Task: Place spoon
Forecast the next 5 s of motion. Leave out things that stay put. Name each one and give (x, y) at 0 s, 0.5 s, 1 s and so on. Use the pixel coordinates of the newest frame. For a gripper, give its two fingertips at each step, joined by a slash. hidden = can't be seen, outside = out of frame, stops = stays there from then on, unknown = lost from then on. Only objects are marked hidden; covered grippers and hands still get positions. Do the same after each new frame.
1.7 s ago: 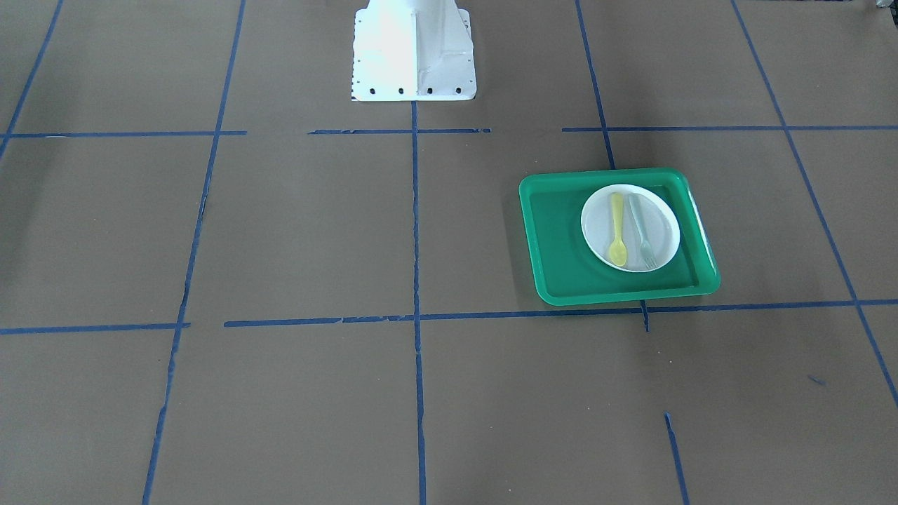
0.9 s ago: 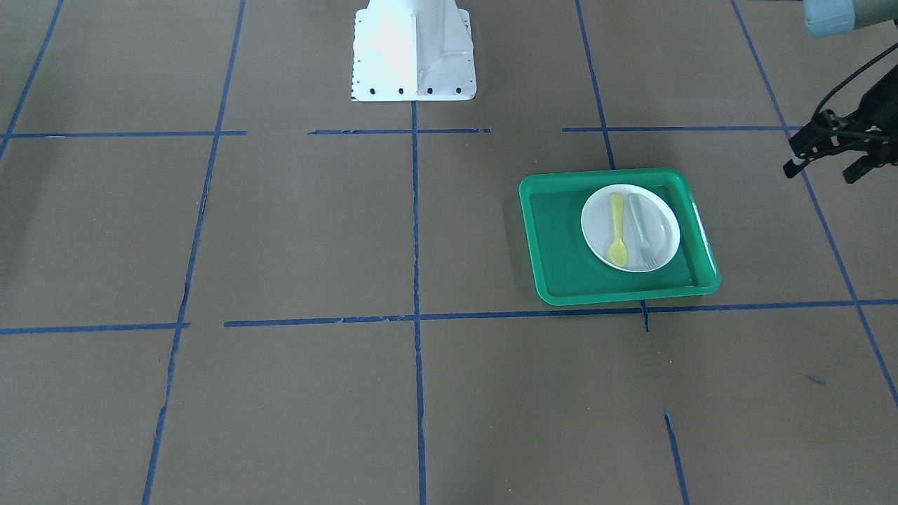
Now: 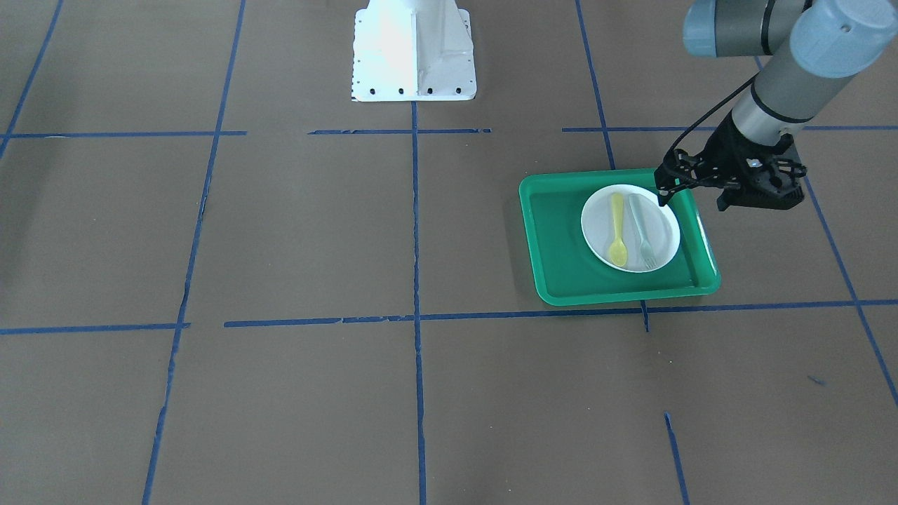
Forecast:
yellow plastic spoon: (617, 233) (617, 233) (617, 233) (617, 233) (616, 233) (614, 232) (619, 230) (638, 224) (640, 224) (618, 228) (584, 233)
robot's left gripper: (716, 207)/(662, 202) (668, 234)/(619, 229) (645, 236)/(605, 233) (634, 232)/(598, 230) (629, 231)/(596, 228) (623, 233)/(600, 231) (613, 232)/(606, 231) (626, 223)/(618, 223) (655, 217)/(647, 217) (609, 223)/(601, 224) (578, 238)/(571, 239)

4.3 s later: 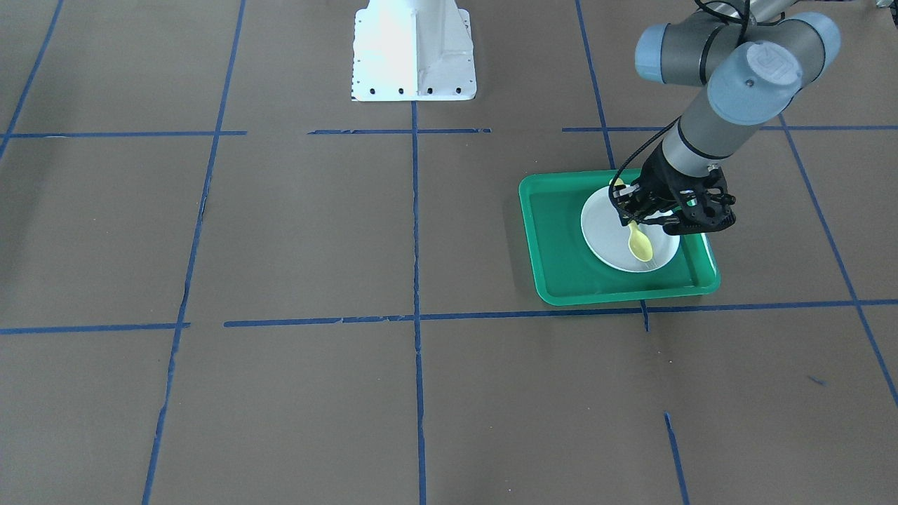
yellow plastic spoon: (633, 226) (598, 231) (564, 236) stops
robot's left gripper: (633, 221)/(624, 222) (590, 231)/(582, 232) (563, 234)/(556, 235) (562, 230)/(546, 231) (587, 237)/(559, 238) (664, 231)/(613, 229) (817, 232)/(753, 223) outside/(882, 195) outside outside outside

